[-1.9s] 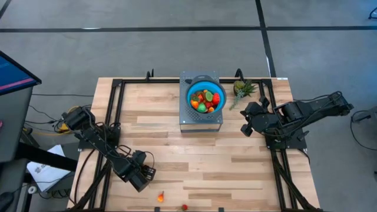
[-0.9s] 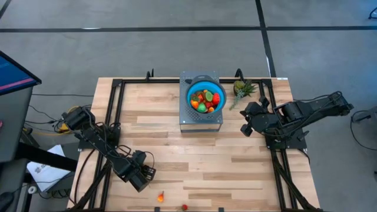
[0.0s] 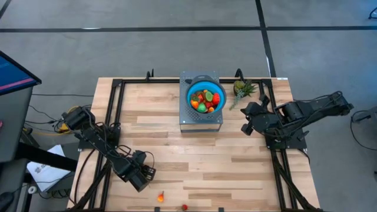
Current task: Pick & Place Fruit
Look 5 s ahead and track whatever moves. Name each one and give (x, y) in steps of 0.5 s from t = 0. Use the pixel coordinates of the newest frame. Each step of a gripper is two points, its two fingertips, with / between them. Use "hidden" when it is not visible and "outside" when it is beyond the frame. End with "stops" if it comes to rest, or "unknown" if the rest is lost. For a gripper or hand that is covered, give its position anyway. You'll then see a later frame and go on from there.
orange pepper: hidden hidden (163, 136) (176, 113) (192, 96) (200, 91) (205, 90) (207, 88) stops
robot's left gripper: (142, 168)/(146, 170) (150, 159)/(154, 161) (163, 136)/(167, 138) (178, 107)/(181, 112) (196, 98)/(199, 103) (202, 85)/(205, 90) (202, 85)/(207, 93) (202, 107)/(204, 113) (196, 118)/(196, 124) (186, 159)/(186, 161) (165, 175)/(165, 175)

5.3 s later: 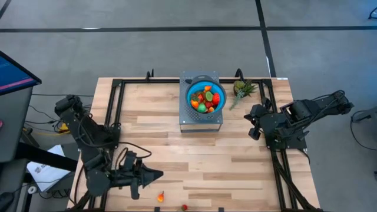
robot's left gripper: (163, 172)/(163, 172) (149, 187)/(149, 187) (138, 179)/(138, 179) (139, 178)/(139, 178) (139, 178)/(139, 178) (139, 178)/(139, 179) (139, 174)/(140, 184) (136, 172)/(135, 185) (136, 169)/(135, 181) (136, 169)/(135, 181) (135, 174)/(135, 180)

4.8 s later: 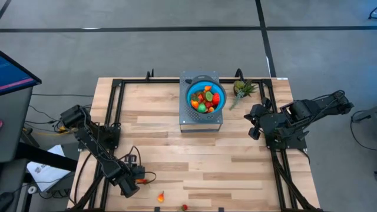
orange pepper: hidden hidden hidden hidden hidden (179, 154) (201, 128) (201, 95) (201, 89) stops
yellow-orange pepper: (140, 180) (140, 180) (140, 180) (145, 176) hidden (150, 176) stops
robot's left gripper: (135, 173)/(134, 180) (135, 175)/(135, 180) (135, 175)/(135, 180) (141, 169)/(141, 174) (156, 165)/(156, 170) (183, 156)/(183, 161) (204, 127)/(204, 133) (202, 90)/(205, 95) (199, 82)/(203, 88) stops

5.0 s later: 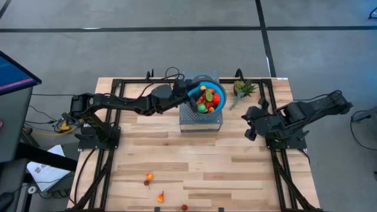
robot's left gripper: (200, 84)/(205, 90) (202, 86)/(205, 91) (202, 87)/(205, 91) (196, 115)/(196, 116) (178, 145)/(178, 145) (182, 168)/(182, 168) (166, 183)/(166, 183) (151, 178)/(151, 178) (148, 175)/(148, 175) (148, 173)/(146, 181) (148, 168)/(143, 180)
robot's right gripper: (242, 117)/(242, 117) (239, 118)/(239, 118) (239, 119)/(239, 119) (242, 122)/(242, 122) (247, 119)/(247, 119) (250, 118)/(250, 118) (251, 118)/(251, 118) stops

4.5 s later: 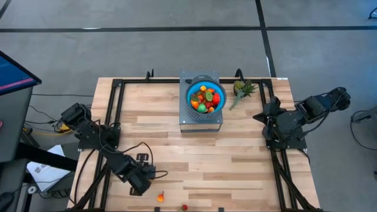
yellow-orange pepper: hidden hidden hidden hidden hidden hidden hidden hidden (178, 141) (186, 112) (192, 92)
robot's left gripper: (148, 173)/(146, 181) (148, 168)/(143, 180) (154, 169)/(149, 178) (153, 172)/(148, 180) (153, 172)/(148, 180) (152, 174)/(148, 181) (153, 173)/(151, 177) (160, 170)/(158, 174) (182, 135)/(183, 140) (188, 110)/(189, 115) (194, 87)/(197, 92)

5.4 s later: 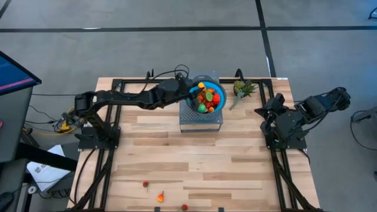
robot's left gripper: (202, 83)/(204, 87) (200, 80)/(205, 87) (198, 83)/(202, 89) (183, 101)/(184, 108) (174, 141)/(174, 145) (175, 165)/(175, 165) (176, 191)/(176, 191) (153, 199)/(153, 199) (150, 193)/(150, 193) (142, 190)/(148, 191) (145, 188)/(151, 189)

